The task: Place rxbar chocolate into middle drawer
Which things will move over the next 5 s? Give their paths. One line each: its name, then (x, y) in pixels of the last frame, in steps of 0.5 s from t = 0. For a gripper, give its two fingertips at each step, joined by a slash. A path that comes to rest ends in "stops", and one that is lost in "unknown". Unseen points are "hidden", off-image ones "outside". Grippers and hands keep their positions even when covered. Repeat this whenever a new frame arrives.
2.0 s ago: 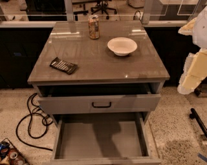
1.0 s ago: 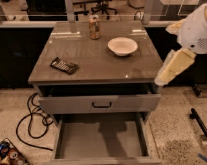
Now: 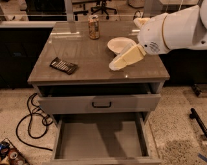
robot gripper with yellow fingers: (111, 67)/(135, 20) (102, 64)/(126, 21) (87, 64)/(111, 27) (71, 67)/(94, 35) (59, 70)/(80, 41) (57, 74)/(78, 47) (56, 77)/(77, 53) (56, 73)/(71, 56) (57, 70)/(66, 59) (58, 68)/(64, 60) (57, 67)/(63, 59)

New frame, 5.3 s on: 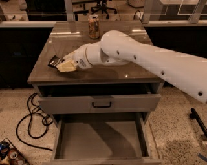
black rxbar chocolate bar: (61, 64) (60, 67) (67, 80) (82, 99) (91, 114) (90, 114) (86, 120) (85, 133) (96, 145) (98, 140) (98, 134)
robot gripper with yellow fingers: (57, 67)/(63, 59) (56, 70)/(62, 60) (61, 84)/(68, 72) (75, 104)/(83, 91) (83, 120)/(92, 108) (83, 119)/(92, 107) (79, 125)/(87, 114) (81, 138)/(87, 126) (92, 150)/(97, 139) (94, 145)/(100, 135) (94, 138)/(101, 130)

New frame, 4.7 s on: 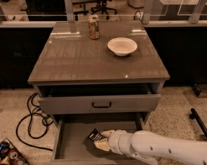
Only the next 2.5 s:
black rxbar chocolate bar: (99, 138) (98, 133) (96, 133) (96, 134) (98, 139) (101, 143)
robot gripper with yellow fingers: (95, 143)/(101, 133) (94, 137)/(100, 129) (92, 137)/(98, 129) (92, 137)/(97, 130) (91, 138)/(99, 128) (90, 139)/(102, 126)

